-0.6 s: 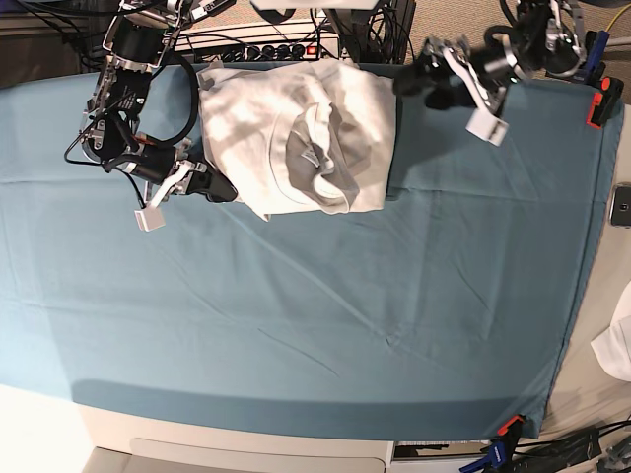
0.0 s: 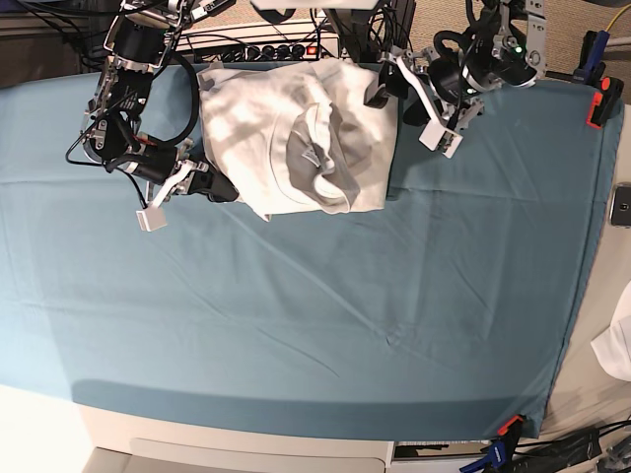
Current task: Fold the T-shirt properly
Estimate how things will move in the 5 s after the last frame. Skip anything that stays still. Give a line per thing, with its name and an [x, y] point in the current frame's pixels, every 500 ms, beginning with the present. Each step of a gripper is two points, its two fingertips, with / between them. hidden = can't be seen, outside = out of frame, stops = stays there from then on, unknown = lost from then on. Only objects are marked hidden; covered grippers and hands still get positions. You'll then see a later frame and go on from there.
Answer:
white T-shirt: [300, 137] [300, 138] [302, 139] [307, 146] [312, 153] [314, 157] [312, 158] stops
robot's left gripper: [406, 123]/[371, 107] [405, 108]/[372, 95] [398, 124]/[392, 122] [396, 173]/[390, 170] [356, 224]/[351, 221] [333, 249]/[328, 246] [342, 253]/[336, 250] [354, 265]/[329, 250] [350, 267]/[327, 250] [359, 246]/[358, 246] [351, 147]/[351, 146]
robot's right gripper: [239, 186]/[237, 186] [239, 186]/[237, 186] [242, 178]/[240, 178] [255, 132]/[252, 134] [274, 107]/[271, 108] [286, 113]/[283, 114] [282, 111]/[280, 112] [275, 100]/[267, 102] [194, 108]/[184, 109] [200, 133]/[199, 133] [280, 139]/[279, 139]

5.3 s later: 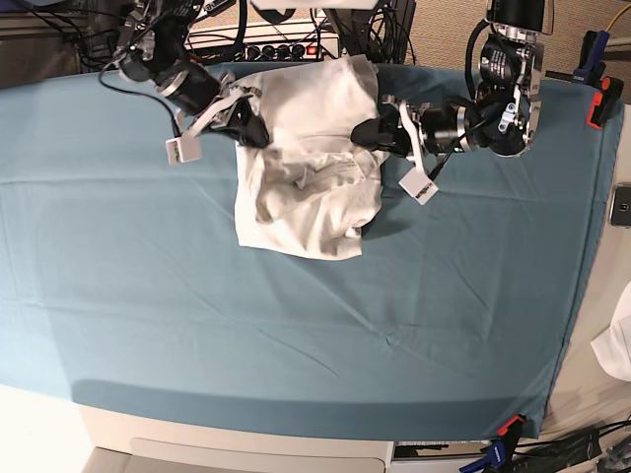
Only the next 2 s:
robot's left gripper: [358, 145]/[358, 145] [422, 206]/[421, 206] [505, 114]/[504, 114] outside [382, 11]/[382, 10]
robot's right gripper: [268, 137]/[268, 137] [214, 140]/[214, 140] [114, 89]/[114, 89] outside [238, 6]/[238, 6]

